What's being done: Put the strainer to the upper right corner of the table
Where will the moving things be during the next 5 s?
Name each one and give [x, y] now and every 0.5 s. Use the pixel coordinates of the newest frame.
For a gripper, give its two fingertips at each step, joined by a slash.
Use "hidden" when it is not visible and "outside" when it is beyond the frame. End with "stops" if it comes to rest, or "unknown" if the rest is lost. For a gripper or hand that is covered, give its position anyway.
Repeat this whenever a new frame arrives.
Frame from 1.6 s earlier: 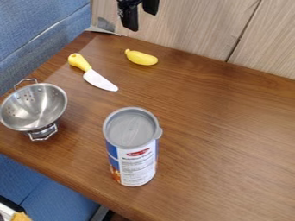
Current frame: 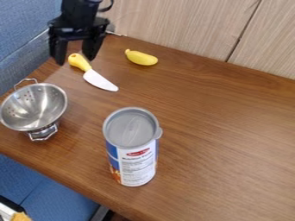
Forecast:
metal strainer: [34, 109] [34, 109] [34, 109] [35, 109] [43, 104] [65, 89] [110, 74] [168, 75] [204, 88] [207, 87] [208, 87]
black robot gripper: [60, 65]/[90, 60] [47, 88]/[78, 86] [46, 104]/[70, 103] [55, 108]/[67, 107] [68, 104]/[74, 103] [91, 90]/[96, 88] [135, 75]/[140, 74] [188, 76]/[194, 77] [220, 89]/[225, 90] [219, 88]/[229, 90] [212, 90]/[239, 91]

